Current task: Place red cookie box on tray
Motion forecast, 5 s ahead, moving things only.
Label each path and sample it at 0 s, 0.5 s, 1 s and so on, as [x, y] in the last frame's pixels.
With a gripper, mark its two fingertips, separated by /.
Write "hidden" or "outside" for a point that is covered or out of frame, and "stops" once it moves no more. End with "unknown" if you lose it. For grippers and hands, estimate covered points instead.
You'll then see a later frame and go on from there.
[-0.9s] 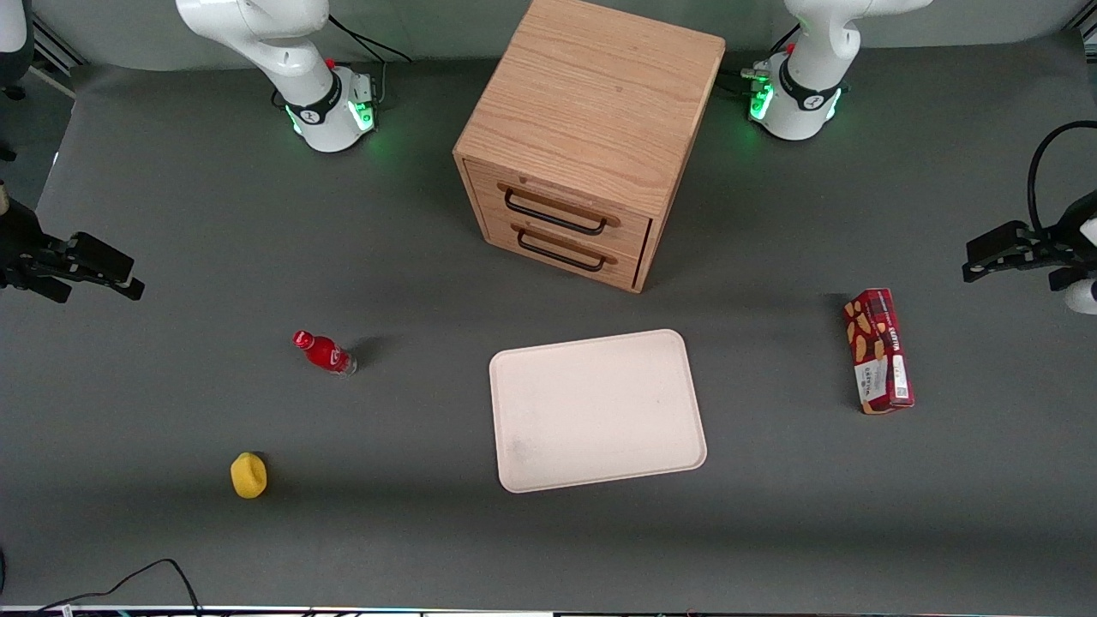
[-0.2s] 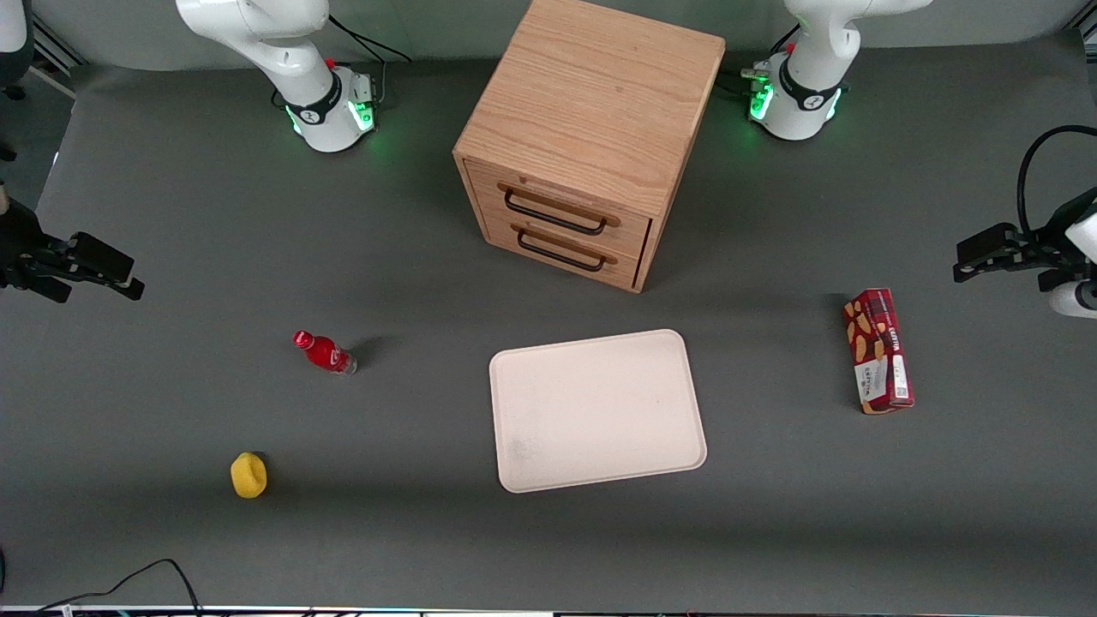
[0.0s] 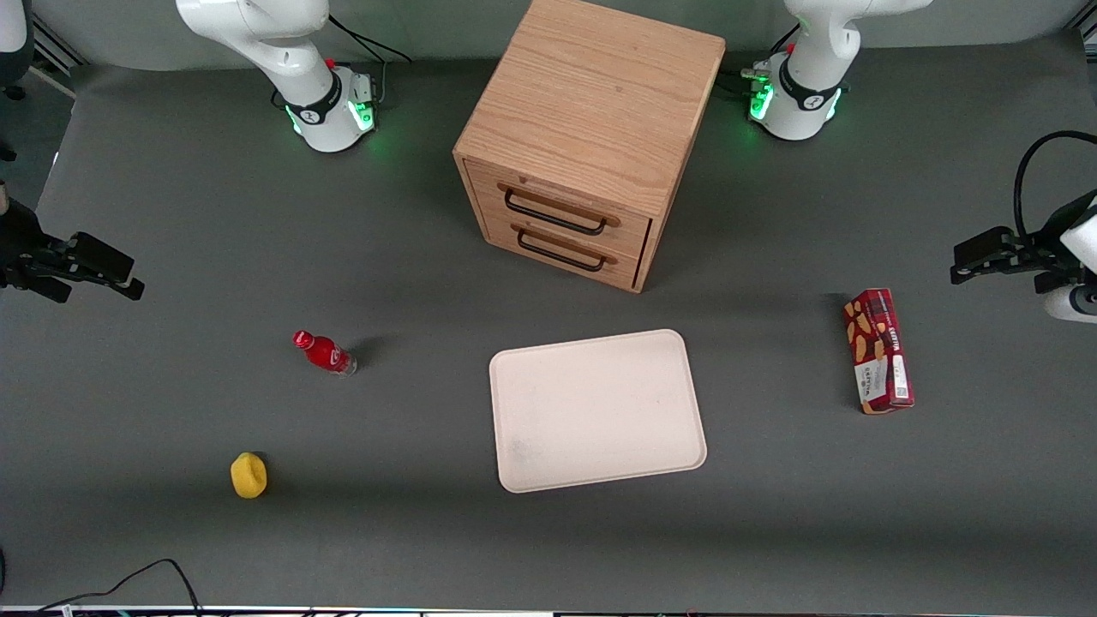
red cookie box: [879, 351] [879, 351] [879, 351] [879, 351] [878, 351] [829, 364] [696, 374] [678, 389] stops
gripper: [954, 278]/[1032, 286] [945, 280]/[1019, 287] [919, 327]/[976, 327] [879, 356]/[928, 356] [879, 361]/[896, 362] [851, 371]/[856, 371] [689, 389]/[694, 388] [677, 401]/[682, 400] [687, 405]/[727, 396] [866, 357]/[933, 354] [989, 313]/[1063, 311]

